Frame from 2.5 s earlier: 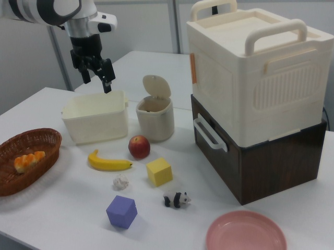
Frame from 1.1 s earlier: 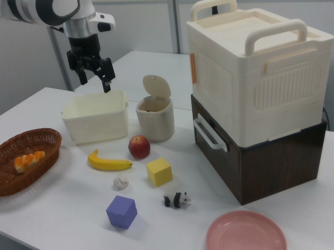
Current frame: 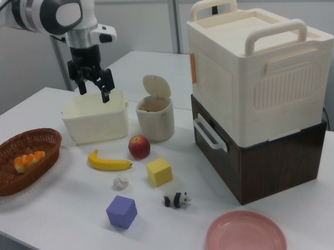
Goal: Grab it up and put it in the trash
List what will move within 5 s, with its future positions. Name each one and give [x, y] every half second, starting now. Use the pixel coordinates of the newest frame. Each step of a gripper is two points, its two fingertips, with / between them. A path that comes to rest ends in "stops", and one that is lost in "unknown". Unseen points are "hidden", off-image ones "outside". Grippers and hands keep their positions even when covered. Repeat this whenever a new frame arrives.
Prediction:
crumpled white paper ball: [121, 182] [121, 182] [121, 182] [121, 182] [121, 182] [121, 182] [121, 182] [121, 182] [122, 181] [126, 162] [131, 131]
gripper: [106, 102]/[85, 95] [107, 120]/[87, 112] [111, 138]/[91, 131] [117, 152]/[98, 145] [132, 168]/[113, 161] [130, 182]/[112, 174] [132, 183]/[113, 176] [132, 185]/[114, 179] [125, 185]/[120, 183] [127, 176]/[124, 175] [135, 131]/[132, 130]

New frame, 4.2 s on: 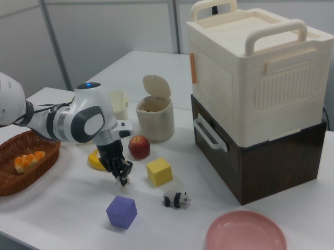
crumpled white paper ball: [122, 181] [128, 148] [133, 125] [137, 113] [142, 100] [144, 98] [146, 100] [148, 100] hidden hidden hidden
gripper: [125, 185]/[121, 183] [131, 158]/[128, 156] [135, 117]/[132, 116] [138, 109]/[135, 108] [144, 100]/[141, 100] [146, 102]/[143, 101] [148, 102]/[145, 101] [151, 102]/[148, 102] [154, 102]/[143, 101] [156, 99]/[138, 97] [135, 93]/[118, 92]

